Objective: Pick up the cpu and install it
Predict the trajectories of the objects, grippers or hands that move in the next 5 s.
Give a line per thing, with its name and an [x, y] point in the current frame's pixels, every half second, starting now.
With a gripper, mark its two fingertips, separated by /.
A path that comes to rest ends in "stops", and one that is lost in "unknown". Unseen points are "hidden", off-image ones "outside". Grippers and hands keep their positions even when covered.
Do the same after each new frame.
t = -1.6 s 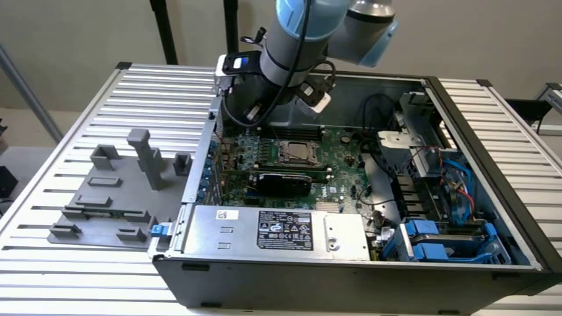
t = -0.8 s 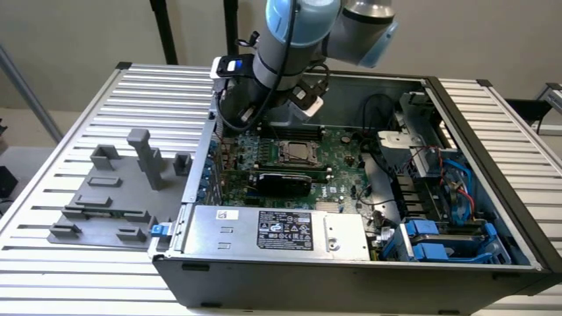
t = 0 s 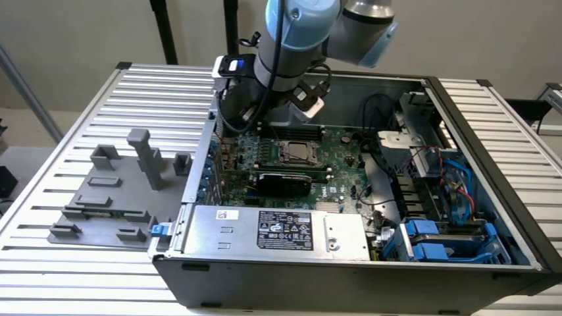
thin metal CPU socket lever: [275, 133] [277, 131] [280, 130] [282, 130] [285, 130] [288, 130] stops
gripper: [259, 119]/[259, 118] [263, 118]/[263, 118] [270, 118]/[271, 118] [281, 119]/[281, 118] [289, 120]/[289, 119] [289, 121]/[289, 121] [286, 124]/[287, 124] [285, 127]/[285, 127] [285, 129]/[285, 129] stops

